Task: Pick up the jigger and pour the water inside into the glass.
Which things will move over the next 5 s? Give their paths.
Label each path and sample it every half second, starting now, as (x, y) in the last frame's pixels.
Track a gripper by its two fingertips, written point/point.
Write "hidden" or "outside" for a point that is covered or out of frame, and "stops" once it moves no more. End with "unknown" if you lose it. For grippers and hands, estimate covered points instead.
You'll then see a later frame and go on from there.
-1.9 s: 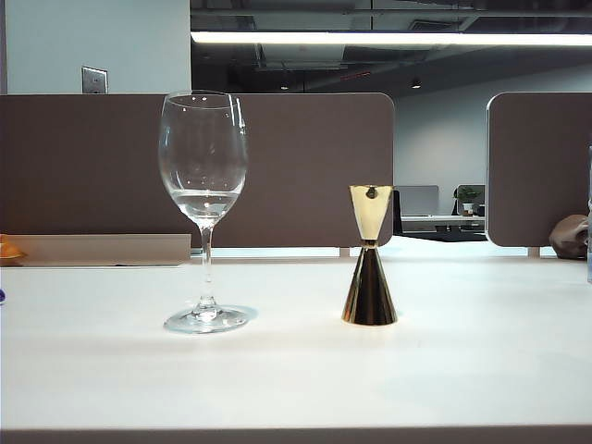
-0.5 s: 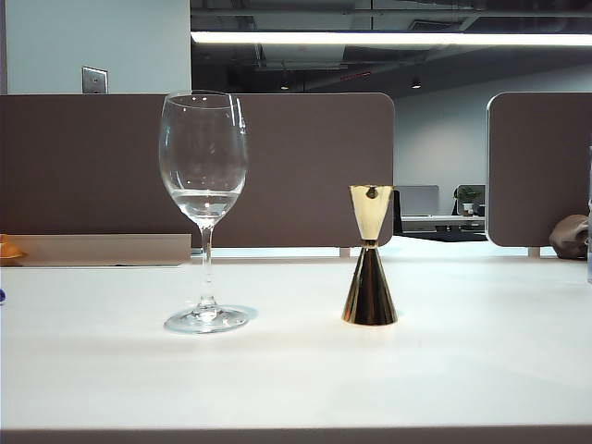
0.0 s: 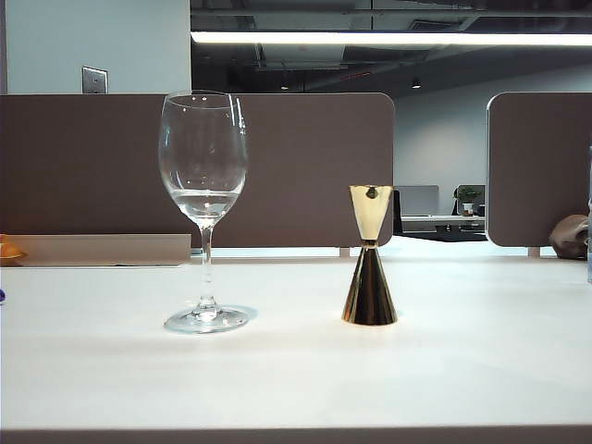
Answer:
robot's right gripper: outside outside outside outside outside outside (447, 24)/(461, 43) (415, 100)/(427, 108) (450, 114)/(453, 116) (458, 181)/(469, 184) (450, 295)/(467, 295)

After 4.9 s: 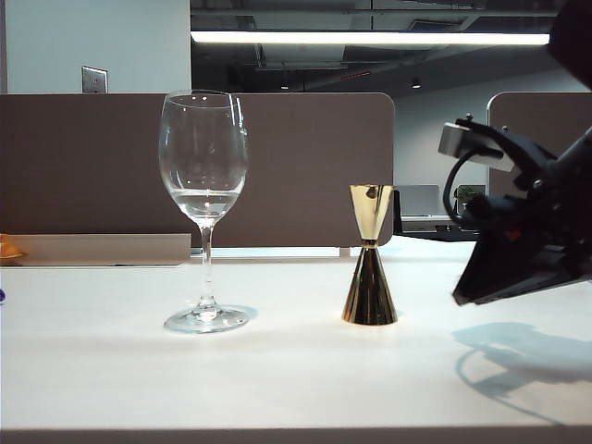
gold metal jigger: (370, 255) (370, 255) (370, 255) (370, 255) (370, 255) (370, 255) (370, 254) (369, 253) (369, 234) (368, 175) (367, 117)
robot's right gripper: (455, 297)/(472, 297) (413, 232)/(439, 233) (379, 240)/(413, 243) (359, 236)/(395, 239) (338, 258)/(374, 260) (336, 253)/(365, 254) (340, 249)/(359, 250) (343, 249)/(356, 250) (345, 249)/(355, 249) (355, 234)/(364, 234) (342, 115)/(351, 116)

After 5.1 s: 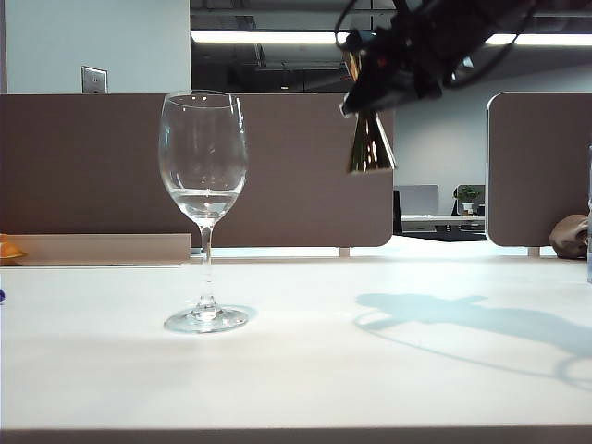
gold metal jigger: (367, 108) (349, 77) (278, 87) (273, 103) (278, 109) (282, 115) (275, 105) (276, 108) (276, 105) (275, 101) (270, 97)
robot's right gripper: (341, 107)/(350, 108) (326, 71)/(334, 72) (249, 91)/(258, 91) (240, 107)/(249, 106) (249, 116)/(258, 114) (257, 121)/(264, 117) (249, 113)/(255, 109) (248, 117)/(254, 111) (252, 119)/(257, 113) (245, 108)/(250, 101) (242, 111)/(245, 103)

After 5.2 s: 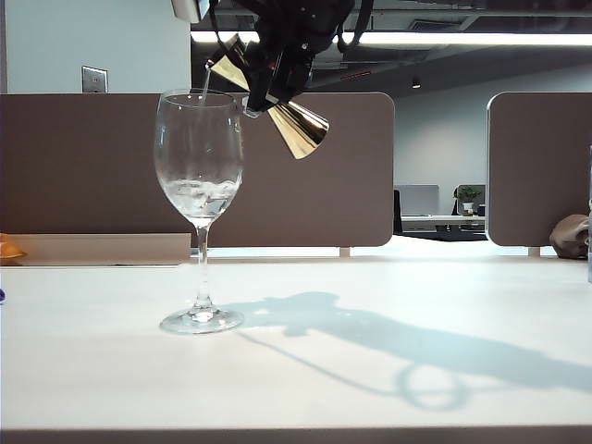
gold metal jigger: (269, 96) (268, 86) (265, 76) (269, 63) (266, 47) (253, 42) (295, 40) (429, 98) (431, 169) (403, 220) (383, 250)
robot's right gripper: (243, 111)/(246, 103) (244, 94)/(245, 84) (243, 88)/(243, 77) (249, 77)/(248, 67) (247, 62)/(244, 50) (226, 55)/(225, 44) (268, 38)/(277, 33) (408, 94)/(419, 93) (406, 166)/(417, 166) (368, 218)/(378, 219) (357, 246)/(367, 246)

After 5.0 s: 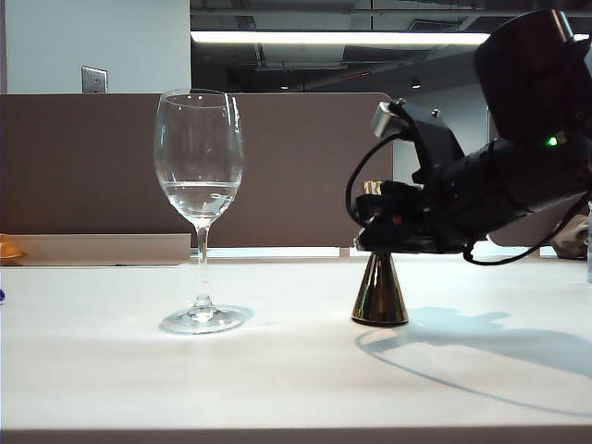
gold metal jigger: (381, 253) (370, 255) stops
robot's right gripper: (357, 247)/(367, 247) (342, 259)/(361, 259) (336, 256)/(375, 257) (414, 213)/(457, 216) (501, 187)/(512, 187) (581, 162)/(585, 163) outside outside outside outside outside

